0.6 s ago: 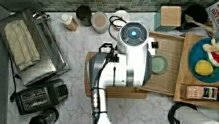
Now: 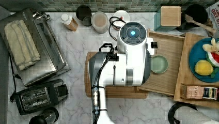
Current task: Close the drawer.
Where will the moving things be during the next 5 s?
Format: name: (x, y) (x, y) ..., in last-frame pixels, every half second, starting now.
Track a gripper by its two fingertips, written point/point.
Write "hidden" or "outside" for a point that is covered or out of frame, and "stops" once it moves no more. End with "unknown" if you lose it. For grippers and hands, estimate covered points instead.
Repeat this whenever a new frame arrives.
wooden drawer with black handle: (160, 63) (160, 63) (160, 63) (160, 63) (160, 63) (160, 63) (160, 63) (170, 65) (184, 67) (194, 69) (196, 70)
small green bowl: (159, 64) (159, 64) (159, 64) (159, 64) (159, 64) (159, 64) (159, 64) (167, 66) (180, 68) hidden hidden
gripper: (128, 59)/(126, 57) (128, 54)/(125, 52) (125, 50)/(122, 48) (122, 51)/(119, 50) (119, 52)/(116, 51) (121, 54)/(119, 53) (128, 53)/(126, 52) (140, 54)/(137, 54) (154, 57)/(151, 57) (167, 60)/(164, 59) (167, 60)/(165, 59)

